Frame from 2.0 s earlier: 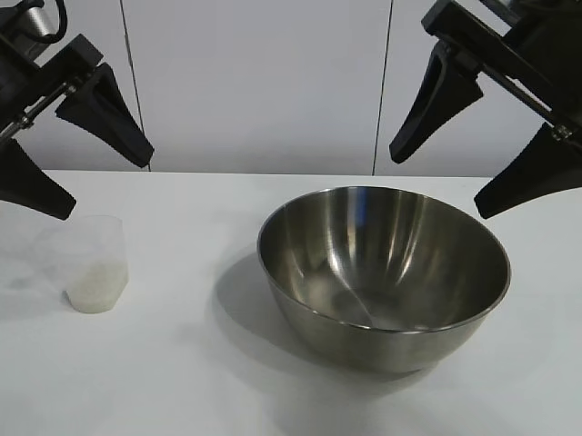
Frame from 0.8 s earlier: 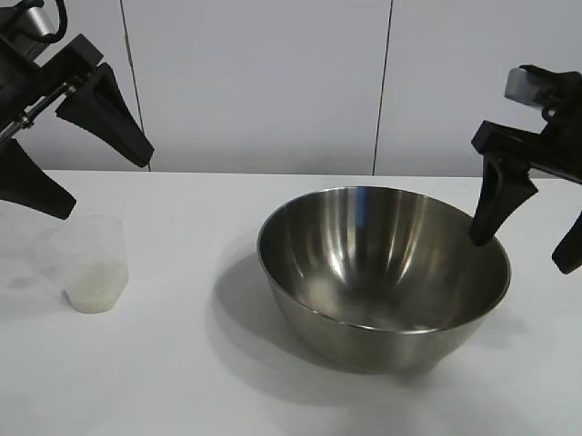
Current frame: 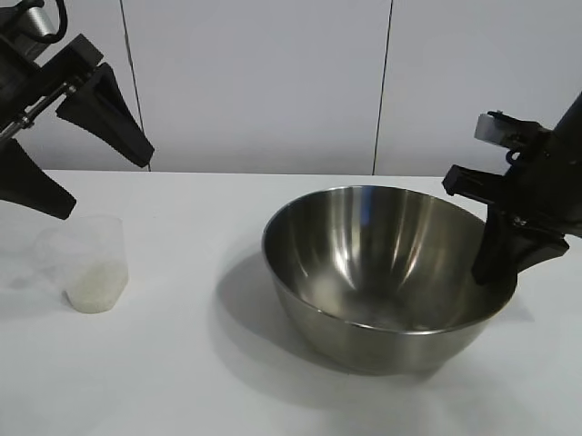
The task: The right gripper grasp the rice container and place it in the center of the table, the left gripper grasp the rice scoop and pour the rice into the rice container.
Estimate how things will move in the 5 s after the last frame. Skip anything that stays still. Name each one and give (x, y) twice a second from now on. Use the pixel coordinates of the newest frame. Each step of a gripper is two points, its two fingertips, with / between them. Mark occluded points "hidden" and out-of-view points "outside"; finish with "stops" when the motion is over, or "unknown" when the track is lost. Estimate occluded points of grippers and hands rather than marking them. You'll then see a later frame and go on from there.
stainless steel bowl: (389, 280) (333, 253) (281, 264) (282, 269) stops
right gripper: (479, 278)/(494, 277) (424, 257)/(437, 259) (376, 267)/(392, 271) (366, 253)/(403, 270) (397, 183)/(453, 205) (520, 74)/(578, 89) outside outside outside outside outside

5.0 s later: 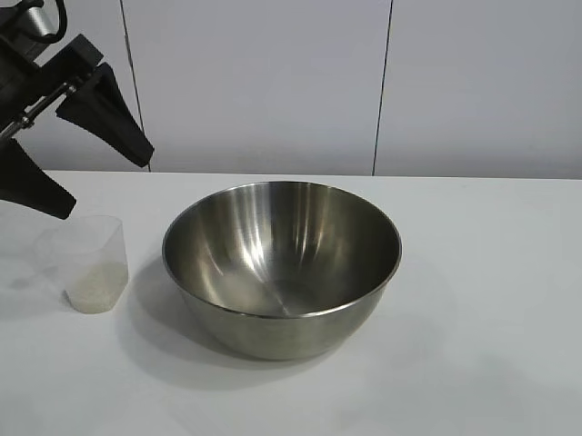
left gripper: (147, 160)/(70, 213) (136, 143)/(59, 188) (99, 106)/(23, 128) outside outside outside (36, 289)/(34, 302) (34, 296)/(33, 308) (28, 269)/(27, 281) (42, 286)/(40, 297) (50, 280)/(48, 292)

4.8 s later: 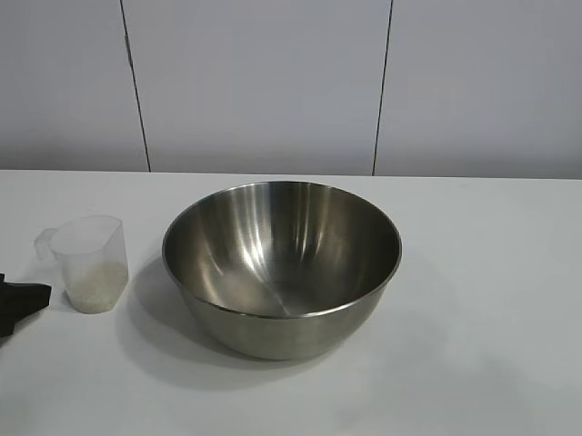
clear plastic rice scoop: (86, 263) (86, 263) (85, 263) (84, 262) (77, 243) (110, 161) (176, 166) (194, 132) hidden (229, 172) (237, 170)
left gripper: (49, 289)/(47, 301) (52, 262)/(51, 273) (54, 247)/(53, 258) (52, 247)/(52, 258) (46, 223)/(45, 234) (79, 128)/(76, 138) (146, 109)/(156, 122) (167, 85)/(176, 94) (206, 129)/(209, 136) (236, 111)/(241, 119) (239, 112)/(245, 121)

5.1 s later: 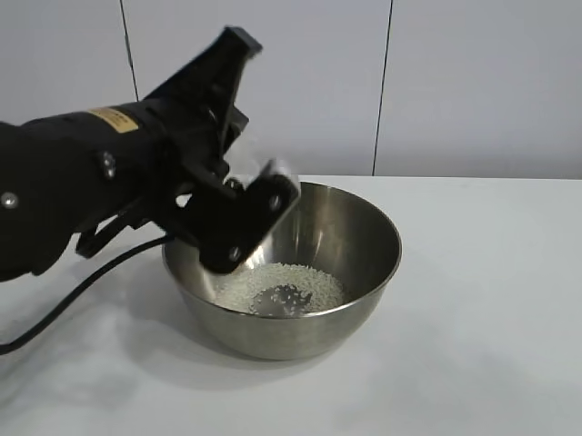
clear plastic rice scoop: (238, 170) hidden (107, 90) (60, 192) (62, 272) (54, 276) (61, 276) stops
left gripper: (240, 113)/(246, 122) (127, 9)/(135, 18) (73, 70)/(75, 81) (15, 174)/(17, 188) (22, 250)/(23, 263) (13, 259)/(15, 271) (3, 288)/(2, 300) outside outside outside outside

